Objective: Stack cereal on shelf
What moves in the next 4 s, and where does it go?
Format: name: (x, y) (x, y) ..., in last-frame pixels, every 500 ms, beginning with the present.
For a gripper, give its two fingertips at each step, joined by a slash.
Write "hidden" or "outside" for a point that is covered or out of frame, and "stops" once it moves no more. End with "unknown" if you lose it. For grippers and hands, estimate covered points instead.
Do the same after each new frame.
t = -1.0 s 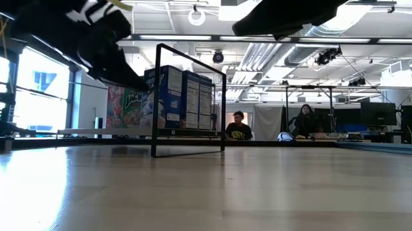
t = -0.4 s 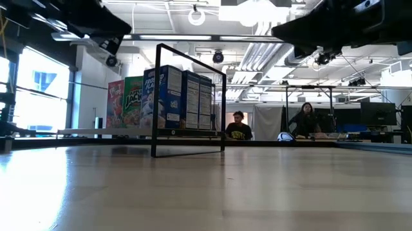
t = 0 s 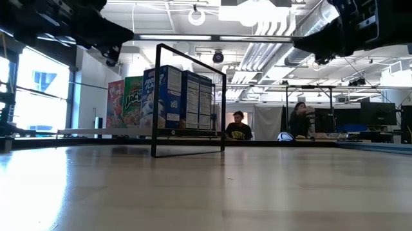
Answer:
robot's left gripper: (133, 34)/(133, 34) (117, 51)/(117, 51) (111, 57)/(111, 57) (113, 65)/(113, 65) stops
robot's right gripper: (292, 51)/(292, 51) (311, 54)/(311, 54) (314, 65)/(314, 65) (311, 75)/(311, 75) stops

